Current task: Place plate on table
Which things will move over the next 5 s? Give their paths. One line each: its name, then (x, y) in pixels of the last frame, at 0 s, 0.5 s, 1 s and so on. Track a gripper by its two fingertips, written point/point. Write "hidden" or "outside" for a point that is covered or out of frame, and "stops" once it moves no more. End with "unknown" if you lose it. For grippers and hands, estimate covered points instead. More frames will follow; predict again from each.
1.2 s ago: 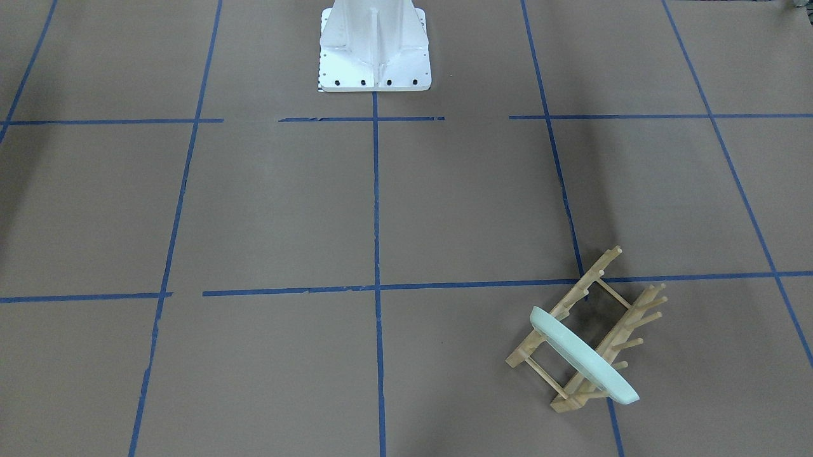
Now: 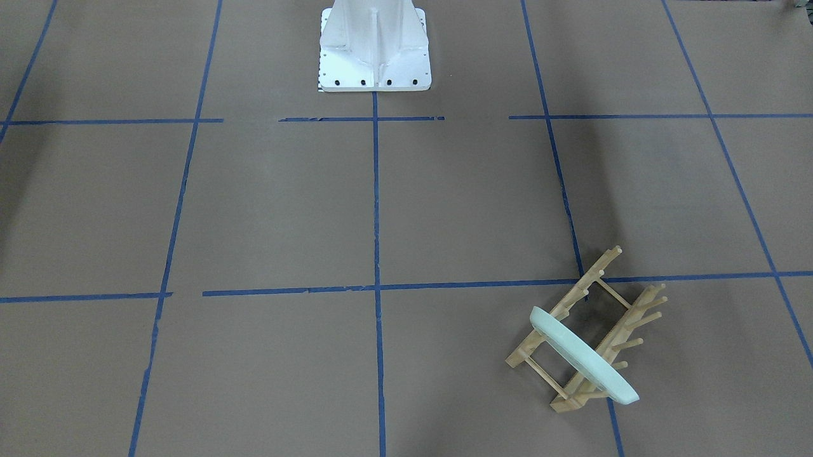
pale green plate: (583, 355) (583, 355) (583, 355) (583, 355) (583, 355) (584, 356) (578, 338) (560, 285) (514, 249) (475, 215) (476, 188)
robot's left gripper: outside (800, 235)/(779, 240) (696, 312)/(688, 324) (651, 345)/(641, 358) (603, 352)/(589, 364) (587, 360)/(583, 363) (590, 348)/(590, 348) (555, 275)/(554, 275) (445, 229)/(443, 229) (435, 227)/(433, 228) (438, 209)/(437, 210)

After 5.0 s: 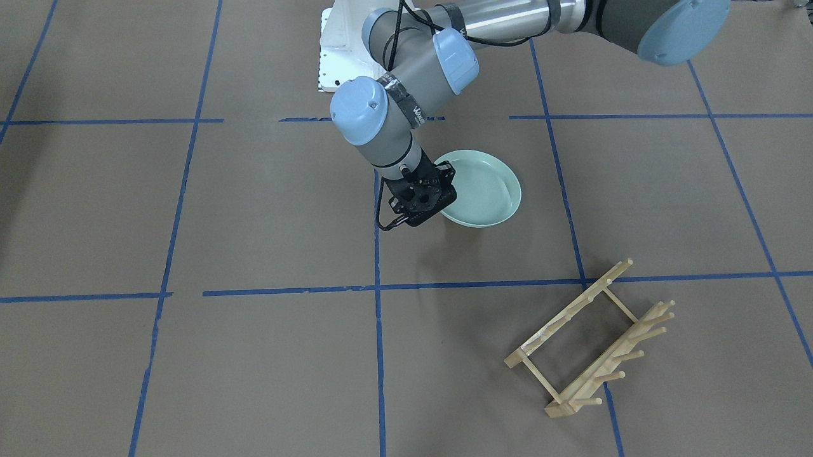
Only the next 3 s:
robot's left gripper: (438, 210)/(437, 211) (445, 197)/(438, 201) (535, 228)/(488, 245) (803, 251)/(739, 253) outside outside outside

